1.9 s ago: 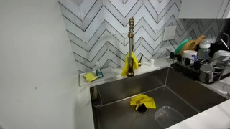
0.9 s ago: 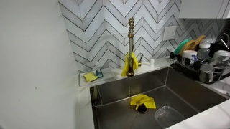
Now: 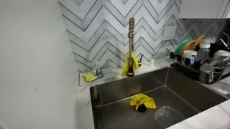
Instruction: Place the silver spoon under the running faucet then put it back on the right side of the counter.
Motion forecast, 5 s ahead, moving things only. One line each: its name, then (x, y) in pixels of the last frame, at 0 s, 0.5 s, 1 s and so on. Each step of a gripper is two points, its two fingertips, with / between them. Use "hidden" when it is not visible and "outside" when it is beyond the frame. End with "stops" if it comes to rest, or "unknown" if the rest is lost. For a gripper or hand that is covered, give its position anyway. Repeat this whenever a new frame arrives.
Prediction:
silver spoon: (229, 95) (229, 95) hidden hidden hidden hidden (207, 62) (187, 60) (185, 60) (171, 65) (161, 70)
gripper: outside outside outside outside outside outside (202, 60)/(200, 60) (189, 61)/(187, 60) (189, 60)/(187, 60) (176, 65)/(175, 64) (158, 70)/(157, 69)

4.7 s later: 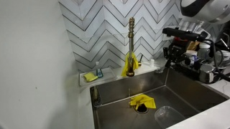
silver spoon: (165, 68) (159, 71) (153, 74) (148, 75) (144, 76) (139, 76) (139, 77) (140, 77) (145, 78) (155, 77) (168, 73)
gripper: (168, 68)/(167, 67) (156, 71)/(155, 70) (155, 73)/(154, 72) (150, 77)/(149, 77) (143, 77)/(142, 76) (140, 77)/(140, 76) (140, 77)/(139, 76) (141, 78)/(140, 77) (146, 79)/(145, 79) (158, 76)/(157, 75) (174, 69)/(173, 68)

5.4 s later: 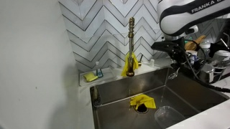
silver spoon: (177, 72) (180, 71) (185, 70) (199, 71) (213, 74) (221, 76) (226, 78) hidden hidden (229, 91) (229, 94)
gripper: (182, 66)/(181, 66) (183, 65)/(182, 64) (191, 66)/(189, 65) (205, 68)/(204, 67) (221, 72)/(219, 71) (224, 73)/(222, 72) outside outside outside outside outside

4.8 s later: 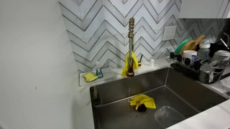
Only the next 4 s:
gripper: outside outside outside outside outside outside outside outside/(216, 48) outside/(211, 46)

